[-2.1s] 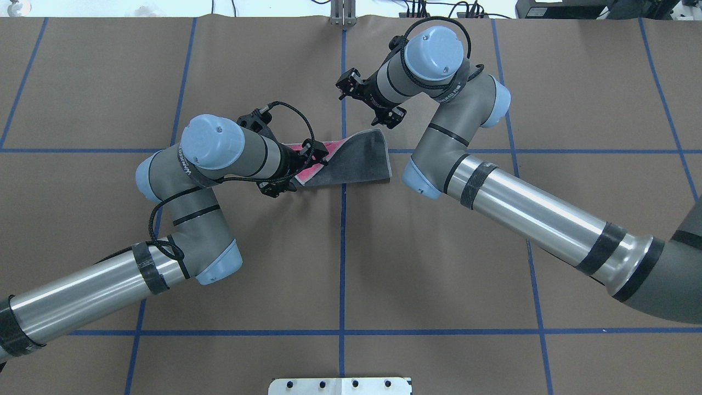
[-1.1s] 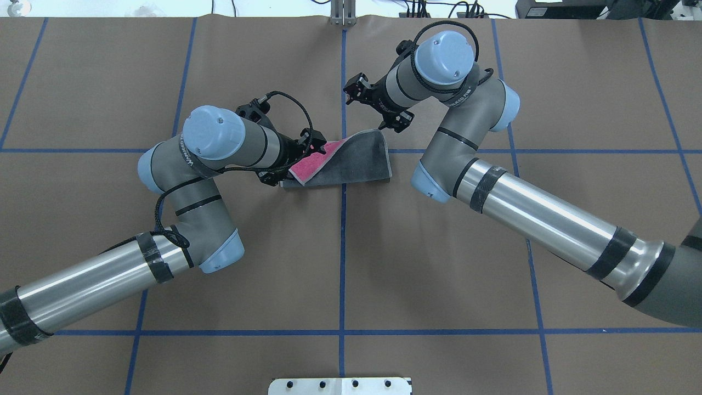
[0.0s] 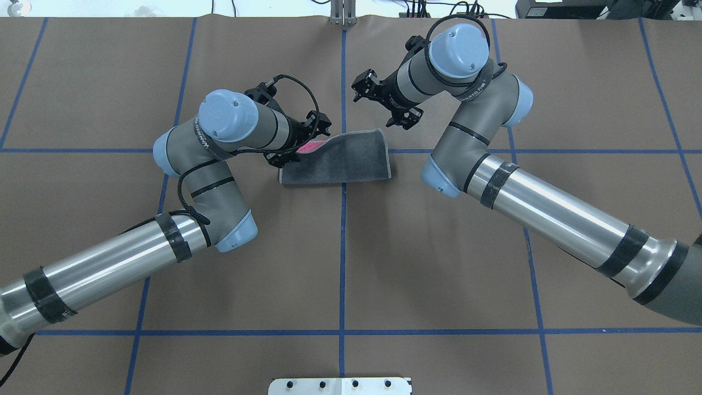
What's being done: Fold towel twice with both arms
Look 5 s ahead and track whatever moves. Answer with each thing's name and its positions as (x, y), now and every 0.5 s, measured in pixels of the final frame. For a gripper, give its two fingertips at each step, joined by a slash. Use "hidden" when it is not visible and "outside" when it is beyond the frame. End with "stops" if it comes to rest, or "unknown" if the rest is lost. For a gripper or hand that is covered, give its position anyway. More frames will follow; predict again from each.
grey and pink towel: (336, 159) (335, 158) (335, 158) (335, 158) (335, 158) (335, 158) (335, 158) (335, 158) (337, 157) (341, 155) (360, 150)
robot's left gripper: (299, 158)/(327, 134) (293, 141)/(320, 118) (282, 117)/(310, 93) (269, 101)/(297, 76) (264, 99)/(293, 74) (262, 99)/(291, 74) (262, 99)/(290, 74) (261, 98)/(290, 74) (260, 97)/(289, 73) (259, 95)/(288, 71) (257, 93)/(286, 68)
robot's right gripper: (357, 100)/(387, 122) (359, 98)/(389, 121) (373, 117)/(403, 139) (373, 146)/(404, 166) (370, 154)/(402, 173) (370, 160)/(402, 178) (369, 159)/(402, 176) (368, 159)/(397, 174) (375, 165)/(385, 170) (390, 153)/(390, 153) (416, 128)/(416, 128)

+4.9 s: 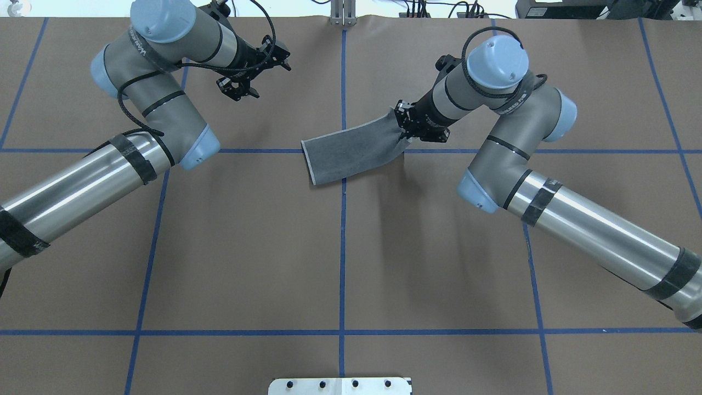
grey and pink towel: (354, 150) (382, 150) (379, 174) (370, 200) (356, 220) (352, 225) (347, 233) stops
robot's left gripper: (258, 94)/(287, 69) (253, 89)/(282, 64) (247, 88)/(276, 64) (245, 87)/(274, 63) (243, 86)/(272, 62) (243, 86)/(272, 62) (245, 88)/(274, 64) (255, 104)/(284, 75) (282, 159)/(309, 122) (302, 242)/(332, 208) (298, 278)/(327, 248)
robot's right gripper: (409, 131)/(410, 132) (431, 140)/(431, 140) (422, 178)/(423, 178) (376, 225)/(376, 225) (348, 247)/(349, 247) (339, 246)/(340, 247) (322, 228)/(348, 244) (341, 167)/(379, 195) (400, 116)/(437, 141) (420, 105)/(456, 128) (422, 105)/(458, 128)

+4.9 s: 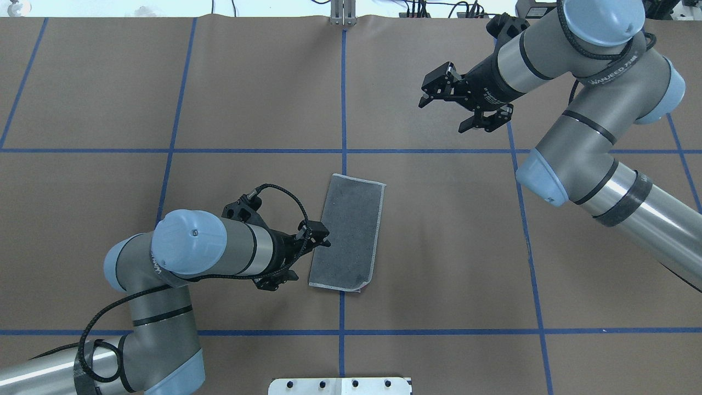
grey and pink towel: (347, 233) (347, 233) (347, 233) (347, 233) (347, 233) (348, 232) (349, 231) (351, 227) (353, 221) (354, 213) (354, 208)
robot's left gripper: (298, 274)/(328, 243) (300, 289)/(328, 260) (303, 290)/(328, 266) (306, 290)/(329, 268) (312, 286)/(330, 270) (321, 282)/(331, 273) (327, 276)/(328, 275) (342, 263)/(343, 263) (342, 235)/(343, 235) (352, 211)/(353, 210) (353, 193)/(354, 192)

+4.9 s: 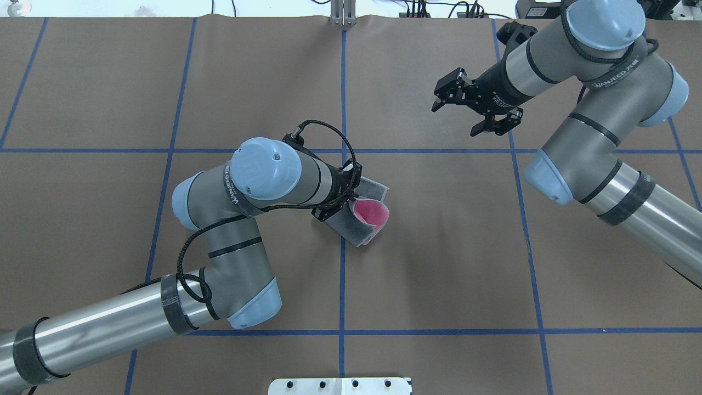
grey and pink towel: (354, 208) (354, 206) (354, 204) (354, 202) (353, 201) (352, 199) stops
robot's left gripper: (354, 196)/(355, 196) (354, 184)/(355, 183) (358, 176)/(358, 175) (353, 176)/(354, 175) (351, 177)/(351, 176) (349, 176)/(350, 175) (342, 177)/(351, 160) (331, 167)/(350, 131) (313, 142)/(333, 105) (291, 142)/(315, 108) (280, 142)/(305, 109)
robot's right gripper: (434, 109)/(470, 131) (434, 109)/(470, 131) (435, 109)/(470, 131) (435, 109)/(470, 131) (435, 109)/(470, 131) (435, 109)/(470, 131) (435, 110)/(470, 132) (431, 111)/(466, 133) (413, 122)/(449, 143) (380, 146)/(415, 158) (371, 160)/(405, 159)

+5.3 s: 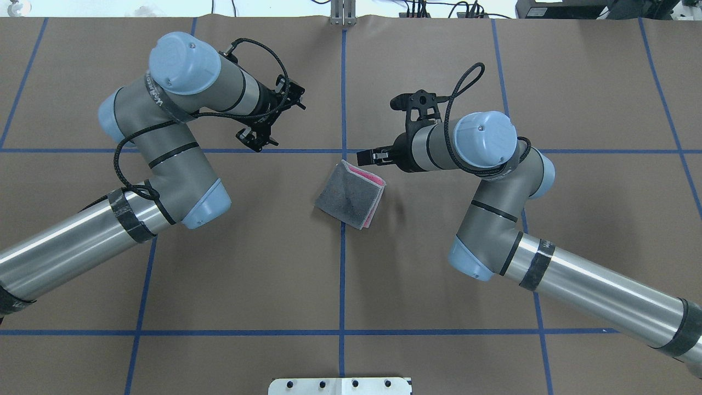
robot's right gripper: (361, 160)/(393, 156) (358, 167)/(384, 162) (361, 175)/(380, 171) (364, 182)/(378, 178) (366, 182)/(378, 179) (364, 180)/(376, 177) (362, 179)/(375, 176) (362, 182)/(374, 178) (359, 184)/(371, 180) (366, 182)/(367, 181) (372, 173)/(373, 173)

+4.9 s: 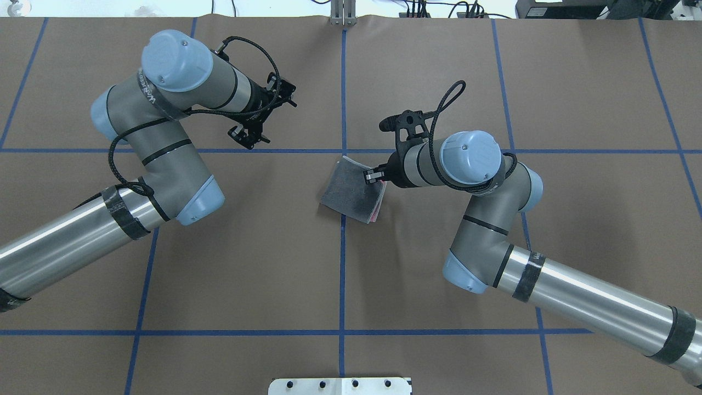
robot's left gripper: (268, 139)/(293, 106) (268, 139)/(293, 106) (266, 136)/(290, 103) (251, 120)/(279, 89) (166, 87)/(201, 68) (23, 49)/(65, 48) outside outside outside outside outside
robot's right gripper: (371, 174)/(372, 174) (373, 171)/(374, 171) (359, 163)/(380, 160) (356, 145)/(391, 142) (403, 103)/(440, 102) (493, 78)/(532, 69) (575, 99)/(613, 84) (654, 100)/(698, 92) outside outside outside

